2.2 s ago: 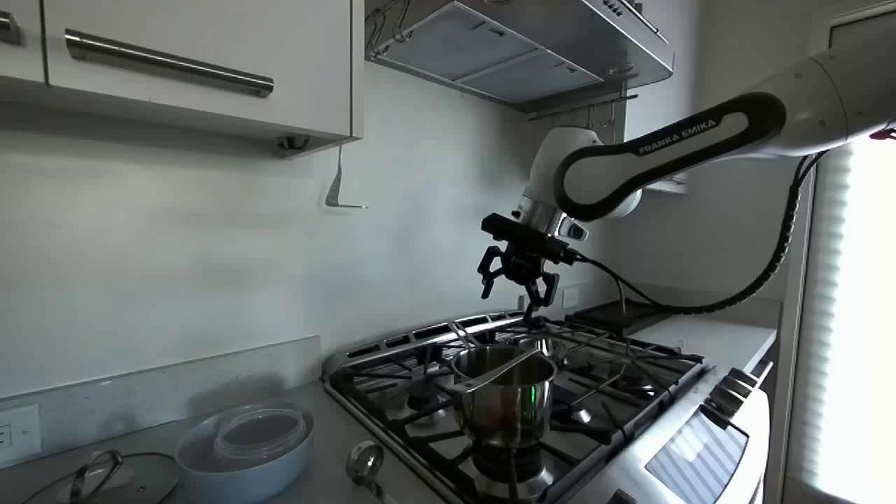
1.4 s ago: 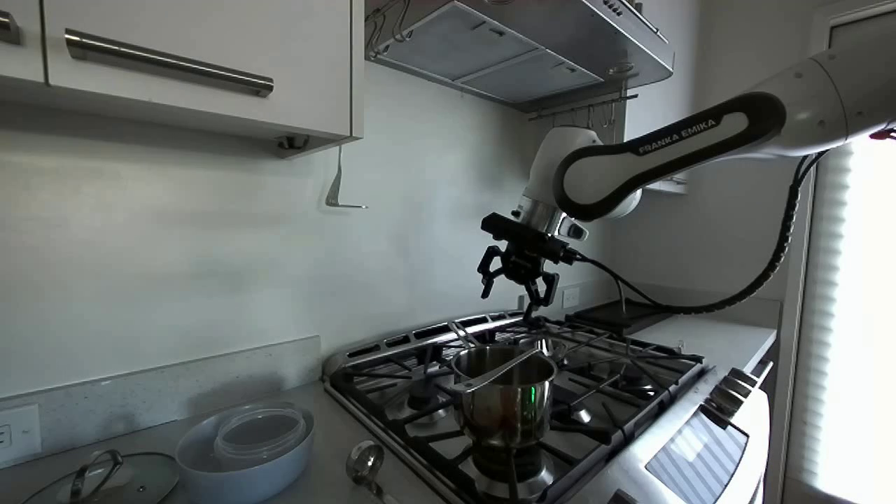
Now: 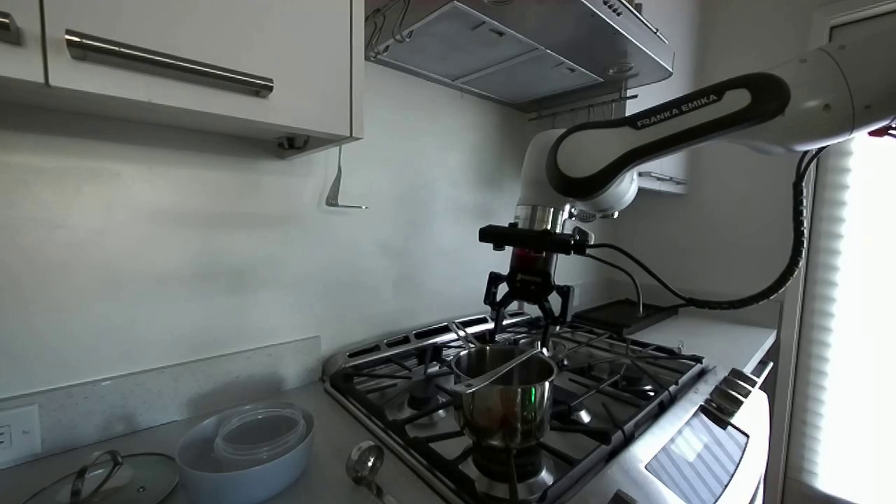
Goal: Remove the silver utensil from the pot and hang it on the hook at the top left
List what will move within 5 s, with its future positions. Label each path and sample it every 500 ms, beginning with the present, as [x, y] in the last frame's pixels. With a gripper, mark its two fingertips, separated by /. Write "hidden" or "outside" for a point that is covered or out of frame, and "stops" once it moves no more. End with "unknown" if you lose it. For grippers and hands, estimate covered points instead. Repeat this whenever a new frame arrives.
silver pasta server: [512, 363] [512, 363] [512, 363] [510, 363] [509, 358] [519, 335] [531, 292] [521, 259] [512, 240] [502, 216] [492, 190]
gripper: [543, 344]/[498, 331] [545, 358]/[498, 345] [530, 367]/[501, 358] [519, 371]/[512, 368] [518, 369]/[512, 367] [522, 347]/[515, 345] [534, 301]/[527, 300] [521, 264]/[515, 262] [517, 261]/[511, 259] [489, 196]/[484, 194] [471, 160]/[468, 159]

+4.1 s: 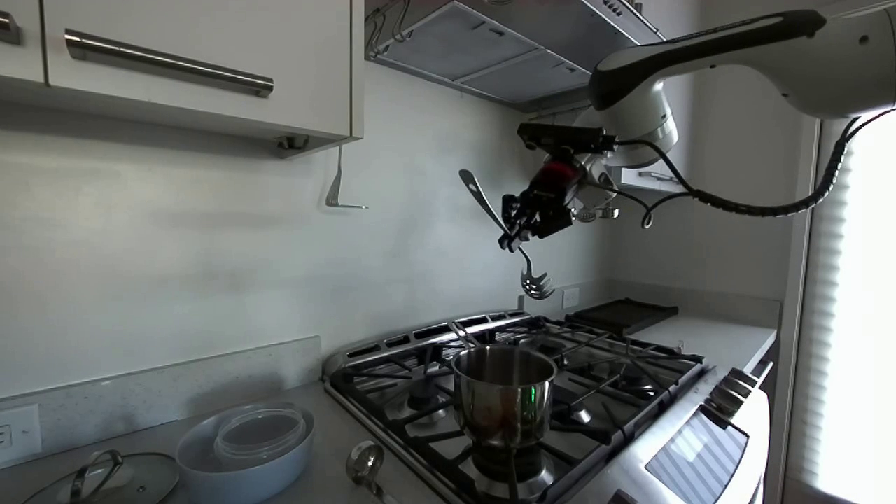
silver pasta server: [510, 235] [500, 209] [490, 183] [480, 158] [470, 150] [460, 141] [451, 133] [440, 126] [432, 123] stops
gripper: [510, 249]/[503, 246] [482, 182]/[478, 180] [471, 160]/[468, 159] [471, 161]/[468, 160] [469, 148]/[466, 147] [457, 144]/[455, 144] [439, 130]/[437, 131] [428, 122]/[426, 122] [421, 119]/[420, 119] stops

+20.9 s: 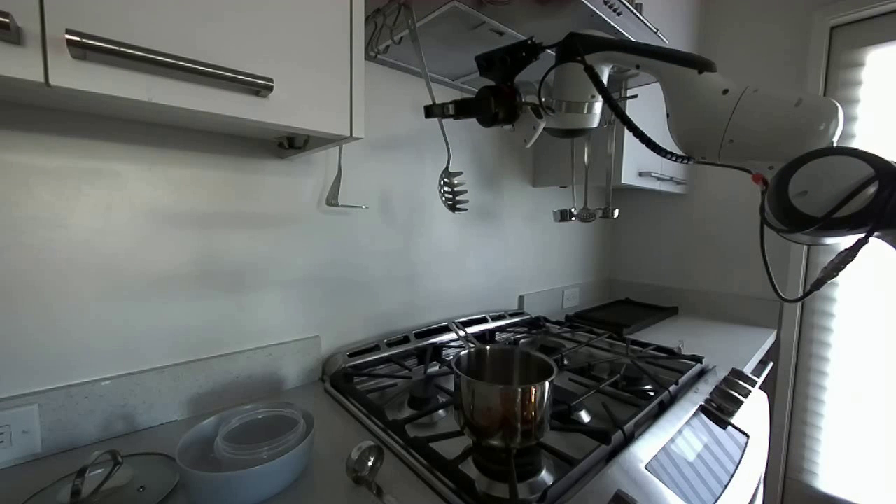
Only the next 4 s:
silver pasta server: [438, 111] [441, 108] [441, 109] [438, 114] [436, 117] [434, 119] [433, 124] [399, 136] [411, 140]
gripper: [431, 112]/[427, 112] [433, 111]/[429, 111] [434, 111]/[430, 112] [431, 117]/[428, 118] [429, 120]/[425, 121] [427, 122]/[423, 123] [426, 130]/[422, 130] [428, 133]/[421, 133] [445, 129]/[424, 129]

